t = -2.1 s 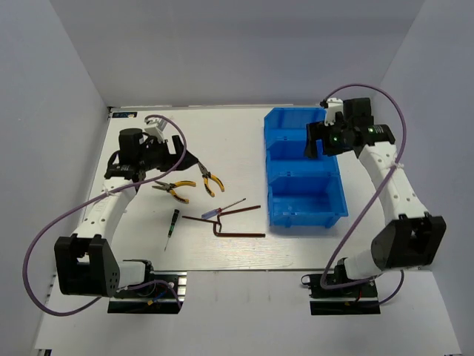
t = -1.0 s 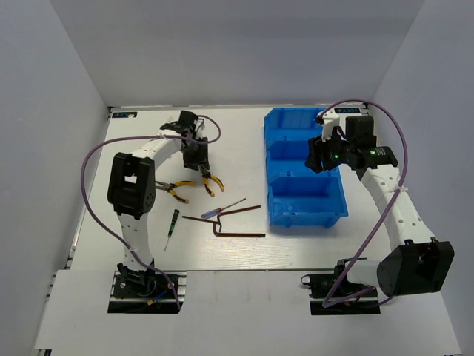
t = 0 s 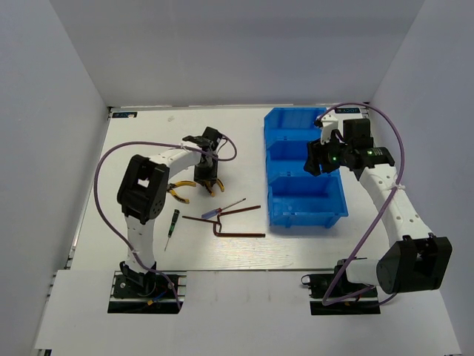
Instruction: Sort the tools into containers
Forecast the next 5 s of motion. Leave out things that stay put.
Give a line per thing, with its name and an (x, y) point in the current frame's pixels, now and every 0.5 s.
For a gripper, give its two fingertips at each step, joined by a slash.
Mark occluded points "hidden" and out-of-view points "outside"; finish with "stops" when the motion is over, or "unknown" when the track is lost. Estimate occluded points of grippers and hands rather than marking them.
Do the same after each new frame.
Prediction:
yellow-handled pliers: (210, 179) (238, 140) (263, 110) (279, 116) (287, 129) (290, 134) stops
yellow-handled pliers: (175, 189) (175, 189) (175, 189) (175, 189) (175, 189) (175, 189) (175, 189) (175, 189) (174, 190) (190, 179) (233, 142)
robot's left gripper: (204, 185)/(211, 185) (219, 170)/(219, 170) (257, 112)/(258, 112) (278, 114)/(279, 114) (276, 108)/(288, 112) (197, 148)/(212, 144) (166, 191)/(166, 191) (162, 205)/(164, 203) (164, 205)/(166, 204) (170, 219)/(180, 213) (172, 227)/(186, 222)
robot's right gripper: (305, 167)/(318, 161) (305, 169)/(318, 162) (320, 168)/(320, 168) (320, 178)/(320, 178) (319, 176)/(319, 176) (280, 168)/(283, 165) (208, 188)/(212, 174) (191, 192)/(196, 178) (185, 186)/(185, 185) (200, 179)/(200, 178) (277, 99)/(278, 98)

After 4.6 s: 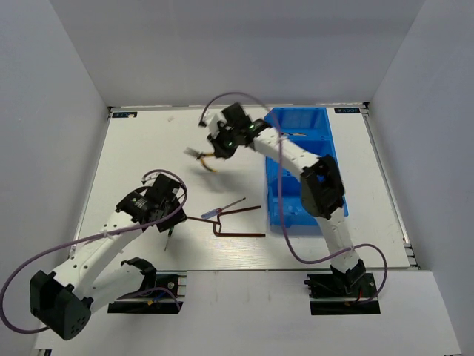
yellow-handled pliers: (203, 158) (244, 136) (285, 114) (298, 110) (299, 119) (299, 127) stops
green and black screwdriver: (172, 227) (172, 227) (172, 227) (172, 227) (172, 227) (172, 227) (184, 207) (227, 170) (281, 148) hidden hidden
robot's left gripper: (173, 224)/(184, 219) (169, 226)/(185, 220) (164, 221)/(180, 215) (161, 224)/(178, 217) (160, 224)/(177, 217) (166, 223)/(178, 219) (176, 217)/(176, 217) (242, 138)/(242, 138) (292, 139)/(292, 139) (283, 139)/(290, 148) (199, 159)/(207, 160)
robot's right gripper: (217, 155)/(217, 154) (306, 101)/(307, 99) (312, 107)/(313, 106) (311, 97)/(311, 95) (307, 116)/(307, 109) (310, 117)/(315, 103) (305, 149)/(305, 149) (309, 174)/(309, 174) (313, 187)/(316, 183) (299, 201)/(305, 186) (256, 202)/(252, 191)

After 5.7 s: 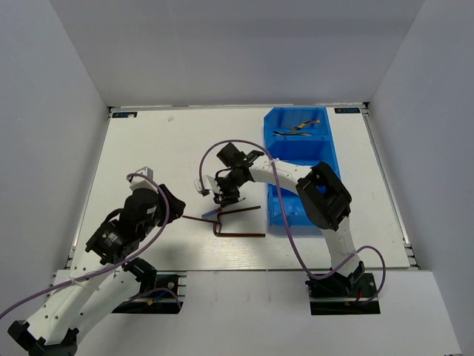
blue-handled screwdriver: (221, 209) (221, 209) (221, 209) hidden (311, 156) (303, 167) (299, 166) stops
small brown hex key: (203, 220) (203, 220) (203, 221) (203, 221) (205, 220) (206, 220) (205, 224) (204, 221) (228, 185) (283, 160) (305, 191)
large brown hex key: (236, 234) (236, 234) (236, 234) (236, 234) (236, 234) (235, 234) (226, 236) (215, 237) stops
robot's left gripper: (173, 207)/(184, 203) (173, 208)/(183, 204) (173, 214)/(181, 210) (185, 226)/(198, 217) (199, 221)/(212, 211) (200, 223)/(207, 218) (202, 223)/(204, 223) (202, 220)/(203, 219) (223, 179)/(223, 179) (285, 159)/(285, 159) (304, 181)/(310, 182)
robot's right gripper: (221, 206)/(217, 197) (221, 212)/(217, 204) (216, 211)/(216, 211) (235, 154)/(235, 153) (300, 155)/(300, 154) (297, 165)/(301, 151) (290, 179)/(294, 164) (288, 189)/(293, 173) (296, 185)/(297, 180) (317, 176)/(317, 176) (311, 181)/(319, 173)

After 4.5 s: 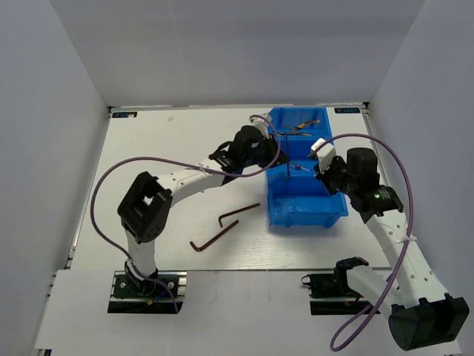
small brown hex key: (287, 159) (306, 194) (314, 197) (314, 197) (314, 197) (314, 197) (314, 197) (314, 197) (314, 197) (321, 199) (321, 200)
medium brown hex key: (237, 211) (237, 211) (237, 211) (237, 211) (237, 211) (237, 211) (237, 208) (243, 188) (286, 204) hidden hidden
robot's left gripper: (288, 160)/(288, 160) (304, 181)/(310, 182) (266, 179)/(266, 179) (203, 221)/(218, 222) (192, 233)/(207, 233) (191, 235)/(207, 234) (187, 244)/(205, 243) (197, 235)/(214, 238) (207, 235)/(222, 240) (217, 232)/(222, 234) (225, 230)/(226, 230)
robot's right gripper: (318, 176)/(318, 176) (310, 181)/(318, 173) (293, 178)/(298, 168) (271, 208)/(265, 195) (250, 215)/(243, 204) (241, 211)/(239, 207) (240, 207)/(240, 207) (248, 182)/(248, 182) (295, 197)/(295, 194) (301, 196)/(304, 183) (307, 186)/(315, 171)

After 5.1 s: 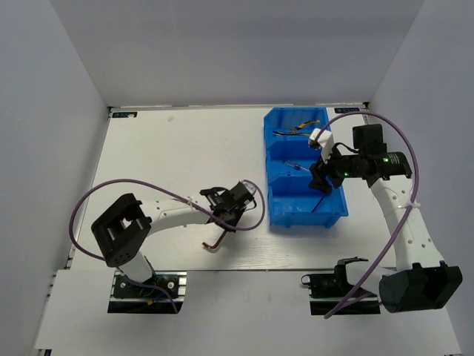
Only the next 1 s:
large brown hex key: (222, 234) (281, 184) (293, 199)
robot's left gripper: (229, 226)/(230, 226) (284, 179)/(285, 180) (299, 183)/(309, 191)
robot's right gripper: (309, 185)/(317, 171) (329, 182)/(329, 182) (330, 193)/(342, 185)

